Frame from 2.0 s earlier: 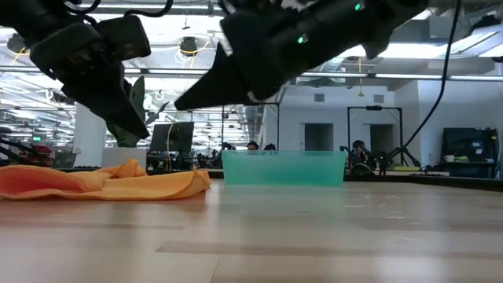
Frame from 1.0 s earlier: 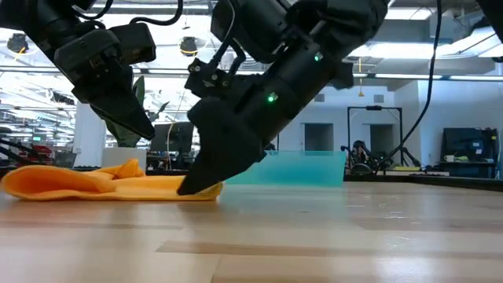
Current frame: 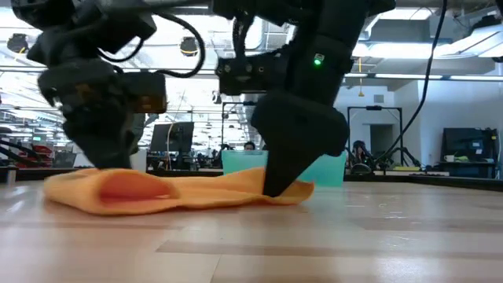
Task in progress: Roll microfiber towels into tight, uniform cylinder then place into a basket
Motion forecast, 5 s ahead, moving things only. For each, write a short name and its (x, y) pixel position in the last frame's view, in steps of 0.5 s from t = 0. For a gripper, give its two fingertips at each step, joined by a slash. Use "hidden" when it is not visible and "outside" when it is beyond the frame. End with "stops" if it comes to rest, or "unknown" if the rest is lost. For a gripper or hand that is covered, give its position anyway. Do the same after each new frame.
orange microfiber towel: (173, 192) (147, 183) (122, 175) (103, 172) (122, 197) (122, 197) (122, 197) (122, 197) (120, 197) (118, 197) (110, 201)
robot's left gripper: (124, 201)/(120, 196) (61, 208)/(50, 204) (23, 140)/(7, 133) outside (44, 128)/(39, 126) (86, 143)/(83, 141) (118, 128)/(114, 116) (156, 172)/(141, 162) (129, 206)/(106, 200) (67, 219)/(28, 208) outside
robot's right gripper: (272, 208)/(273, 199) (290, 210)/(292, 200) (294, 212)/(296, 202) (292, 212)/(295, 202) (288, 210)/(292, 201) (287, 209)/(291, 200) (290, 210)/(293, 200) (289, 210)/(292, 199) stops

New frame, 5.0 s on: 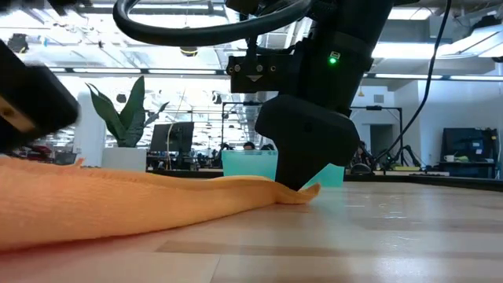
orange microfiber towel: (110, 201) (110, 201) (112, 202) (119, 200) (130, 193) (141, 195) (153, 196) (157, 197) stops
robot's left gripper: outside outside (24, 214)/outside (97, 204)/(84, 207) (132, 199)/(127, 207) (148, 196)/(141, 203) (131, 152)/(115, 155) (99, 95)/(75, 85) (85, 165)/(41, 172) (60, 119)/(11, 117) (36, 190)/outside
robot's right gripper: (286, 210)/(289, 200) (285, 209)/(288, 199) (282, 209)/(286, 199) (283, 209)/(286, 199) (286, 206)/(289, 196) (318, 198)/(316, 187) (339, 162)/(335, 151) (383, 74)/(382, 66) (399, 104)/(392, 97) (374, 113)/(362, 107) (367, 123)/(356, 120)

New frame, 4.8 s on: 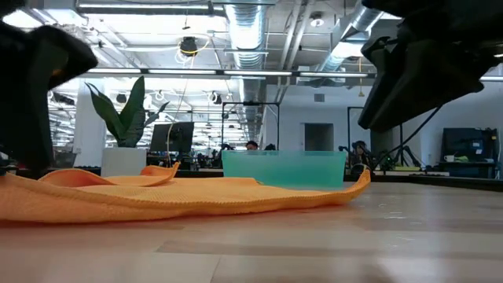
orange microfiber towel: (157, 197) (157, 197) (157, 198) (156, 198) (154, 198) (160, 195) (206, 130) (346, 83) (333, 79) (306, 78) (304, 79)
robot's left gripper: (44, 168)/outside (43, 206)/outside (24, 212)/(22, 213) (7, 216)/(6, 216) (7, 217)/(7, 217) (47, 197)/(47, 197) (96, 86)/(96, 86) outside outside outside outside
robot's right gripper: (373, 122)/(361, 118) (363, 123)/(354, 121) (377, 114)/(358, 113) (372, 201)/(340, 177) (329, 196)/(315, 176) (330, 203)/(328, 201) (353, 96)/(352, 96) outside outside outside outside

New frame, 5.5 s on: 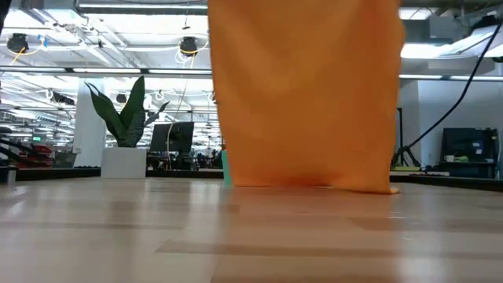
orange microfiber towel: (307, 83) (297, 110) (287, 138) (275, 148) (270, 154) (277, 162) (281, 166) (283, 168) (283, 170) (285, 188) (286, 193)
robot's left gripper: outside outside (100, 79)/(100, 79) (113, 88)/(113, 88) (148, 80)/(148, 80) (161, 111)/(161, 111) (171, 121)/(171, 121) (166, 127)/(166, 127) (167, 124)/(169, 130) (167, 123)/(170, 133) (183, 121)/(187, 130)
robot's right gripper: outside (469, 14)/(467, 15) outside (437, 100)/(436, 100) (381, 122)/(381, 121) (370, 131)/(370, 130) (372, 131)/(372, 131) (366, 131)/(367, 131) (358, 129)/(359, 126) (360, 129)/(362, 116) (377, 98)/(379, 87)

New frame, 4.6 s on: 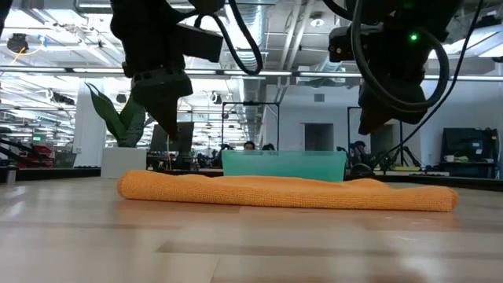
robot's left gripper: (166, 122)/(169, 132) (192, 116)/(197, 124) (253, 112)/(260, 115) stops
robot's right gripper: (362, 129)/(364, 116) (379, 69)/(381, 62) (397, 58)/(400, 57) (390, 63)/(394, 62) (386, 63)/(391, 62) (379, 58)/(385, 60) (365, 42)/(372, 50) (359, 35)/(367, 45) stops

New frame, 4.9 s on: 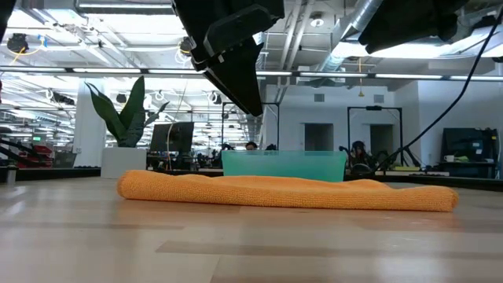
orange microfiber towel: (286, 193) (286, 193) (286, 193) (286, 193) (286, 193) (260, 191) (226, 189) (226, 189) (204, 190) (182, 191) (169, 191)
robot's left gripper: (250, 111)/(256, 114) (250, 111)/(256, 114) (250, 111)/(257, 114) (229, 131)/(229, 136) (236, 161)/(234, 168) (228, 195)/(223, 204) (178, 161)/(176, 173) (250, 128)/(255, 138) (289, 189)/(290, 199) (163, 202)/(151, 202) (190, 129)/(187, 137)
robot's right gripper: (359, 35)/(367, 45) (357, 37)/(364, 46) (347, 53)/(356, 60) (385, 108)/(387, 110) (377, 114)/(376, 115) (375, 113)/(374, 115) (365, 115)/(366, 116) stops

